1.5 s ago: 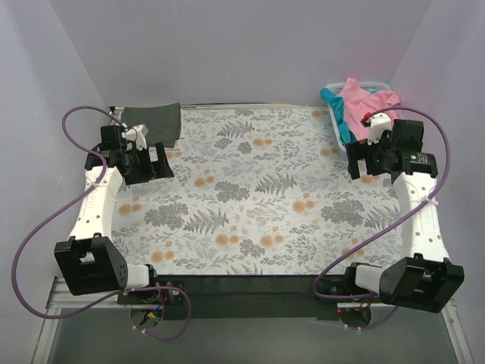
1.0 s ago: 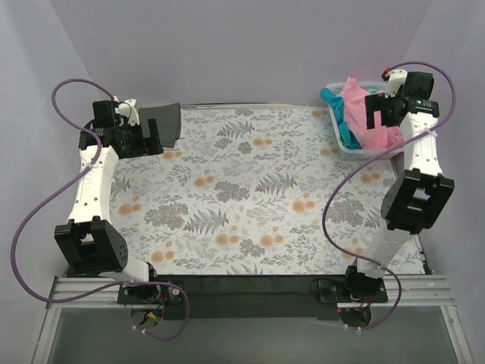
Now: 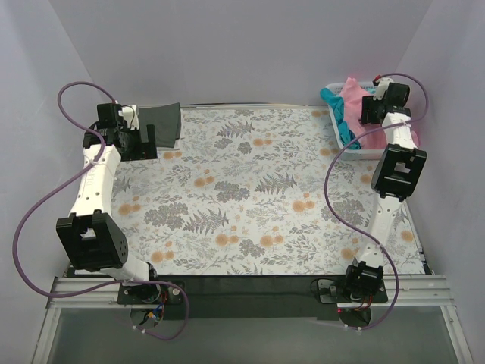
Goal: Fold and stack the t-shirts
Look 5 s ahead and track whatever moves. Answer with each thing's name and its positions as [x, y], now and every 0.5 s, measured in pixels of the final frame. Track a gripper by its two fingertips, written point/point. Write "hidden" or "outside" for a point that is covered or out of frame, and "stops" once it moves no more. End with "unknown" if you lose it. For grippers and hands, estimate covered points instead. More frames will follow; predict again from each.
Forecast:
pink t-shirt: [372, 117] [378, 108] [383, 99] [360, 86] [286, 149] [251, 199] [255, 204] [258, 207] [231, 199] [249, 204] [251, 202]
robot's left gripper: [138, 165]/[158, 147] [138, 166]/[157, 148] [140, 164]/[159, 146] [146, 157]/[164, 138] [150, 151]/[165, 131] [165, 179]/[184, 168] [210, 213]/[225, 214] [230, 216]/[231, 216] [206, 155]/[206, 155] [306, 186]/[310, 186] [207, 174]/[223, 164]
robot's right gripper: [363, 117]/[376, 116] [378, 106]/[378, 106] [405, 60]/[405, 60] [400, 32]/[400, 32] [297, 82]/[297, 82] [272, 174]/[281, 163] [287, 208]/[296, 199] [288, 209]/[289, 208] [250, 195]/[251, 194] [331, 166]/[348, 160] [296, 184]/[309, 174]

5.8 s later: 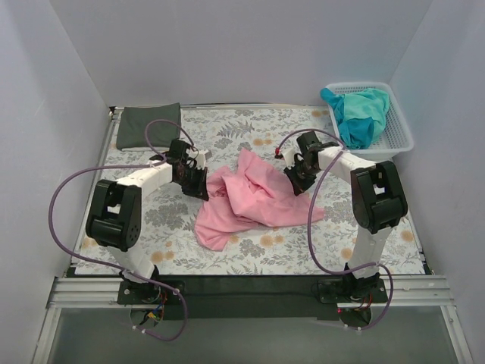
pink t-shirt: [252, 199] [253, 209] [254, 219] [254, 219] [254, 219] [255, 220] [258, 210] [261, 203] [264, 210] [270, 212] [269, 213]
robot's left gripper: [212, 198]/[212, 198] [189, 181]/[189, 181] [168, 243]/[173, 243] [194, 200]/[203, 195] [205, 208]/[215, 202] [224, 181]/[234, 177] [230, 193]/[230, 193] [198, 177]/[198, 177] [188, 209]/[188, 209] [217, 267]/[217, 267] [202, 250]/[203, 251]
robot's right gripper: [296, 193]/[296, 193] [322, 190]/[322, 190] [324, 225]/[330, 216] [299, 155]/[306, 148] [281, 166]/[288, 159] [291, 168]/[291, 168] [305, 167]/[305, 167] [321, 162]/[321, 162] [328, 180]/[328, 180] [331, 165]/[331, 165] [333, 167]/[333, 167]

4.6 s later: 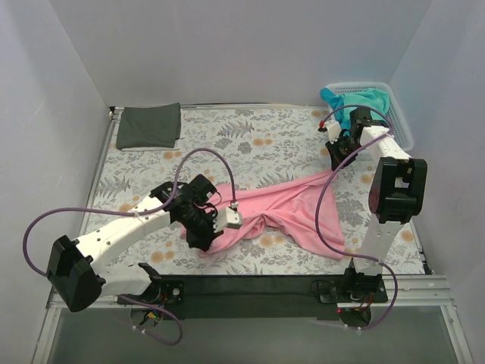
pink t-shirt: [271, 212] [269, 214] [267, 215] [267, 214] [259, 193] [253, 195] [249, 199] [249, 199] [249, 199] [249, 199] [249, 194]
robot's left gripper: [208, 257]/[208, 257] [188, 242]/[194, 244] [189, 190]/[199, 182] [198, 198]/[203, 193] [182, 155]/[182, 155] [181, 194]/[181, 194] [178, 201]/[178, 201] [178, 199]/[178, 199] [178, 199]/[178, 199] [178, 199]/[178, 199] [177, 195]/[177, 195]
robot's right gripper: [333, 168]/[333, 168] [331, 162]/[331, 162] [330, 164]/[330, 164] [330, 166]/[330, 166] [336, 148]/[336, 148] [325, 186]/[325, 186] [322, 196]/[326, 192] [321, 202]/[324, 200] [316, 208]/[319, 204] stops

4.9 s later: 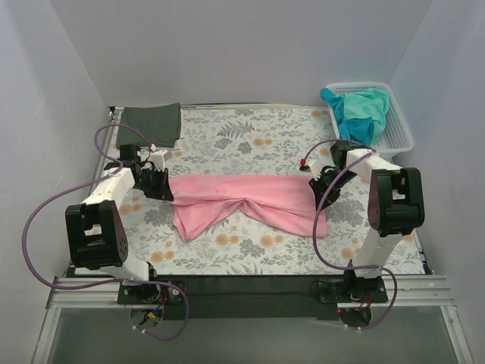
pink t-shirt: [249, 199] [246, 172] [242, 145] [246, 133] [262, 153] [271, 192] [259, 208] [253, 203] [246, 198] stops
robot's left gripper: [178, 199]/[178, 199] [164, 154]/[164, 154] [148, 118]/[148, 118] [130, 100]/[130, 100] [122, 119]/[122, 119] [125, 181]/[125, 181] [144, 145]/[144, 145] [177, 142]/[177, 142] [175, 131]/[185, 125] [175, 191]/[184, 187] [175, 235]/[180, 234]
robot's right gripper: [317, 210]/[317, 210] [335, 154]/[335, 154] [343, 110]/[343, 110] [386, 88]/[386, 88] [432, 75]/[432, 75] [471, 116]/[471, 116] [370, 111]/[370, 111] [324, 147]/[324, 147] [317, 143]/[335, 128] [314, 210]/[322, 199] [322, 224]/[326, 217]

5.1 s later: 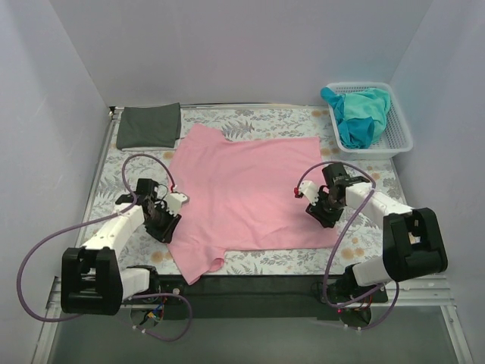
pink t-shirt: [243, 197] [244, 200] [246, 205] [246, 205] [246, 205] [246, 205] [246, 205] [246, 205] [246, 204] [246, 204] [246, 208]
robot's left gripper: [171, 243]/[176, 243] [179, 193]/[186, 192] [181, 218]/[186, 216] [185, 148]/[195, 143] [189, 147]/[199, 142] [188, 150]/[197, 144] [188, 142]/[196, 137] [191, 145]/[195, 143] [195, 141]/[195, 141] [189, 134]/[189, 134] [185, 144]/[185, 144]
robot's right gripper: [324, 225]/[328, 218] [315, 193]/[319, 184] [310, 190]/[314, 184] [309, 125]/[316, 117] [313, 145]/[320, 138] [316, 143]/[317, 142] [316, 142]/[316, 142] [315, 142]/[315, 142] [317, 138]/[317, 138] [320, 135]/[320, 135] [325, 141]/[325, 141]

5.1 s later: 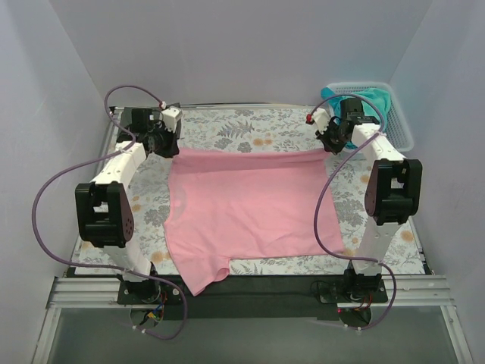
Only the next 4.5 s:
pink t-shirt: [246, 209] [246, 213] [246, 218] stops
robot's left gripper: [184, 153]/[184, 153] [185, 177]/[185, 177] [185, 189]/[185, 189] [185, 193]/[185, 193] [186, 193]/[186, 193] [183, 197]/[190, 194] [186, 184]/[193, 182] [190, 188]/[192, 187] [196, 195]/[196, 195] [195, 225]/[198, 226]
robot's right gripper: [326, 149]/[326, 149] [326, 162]/[326, 162] [325, 174]/[325, 174] [326, 179]/[326, 179] [327, 178]/[327, 178] [325, 184]/[329, 177] [323, 167]/[326, 162] stops

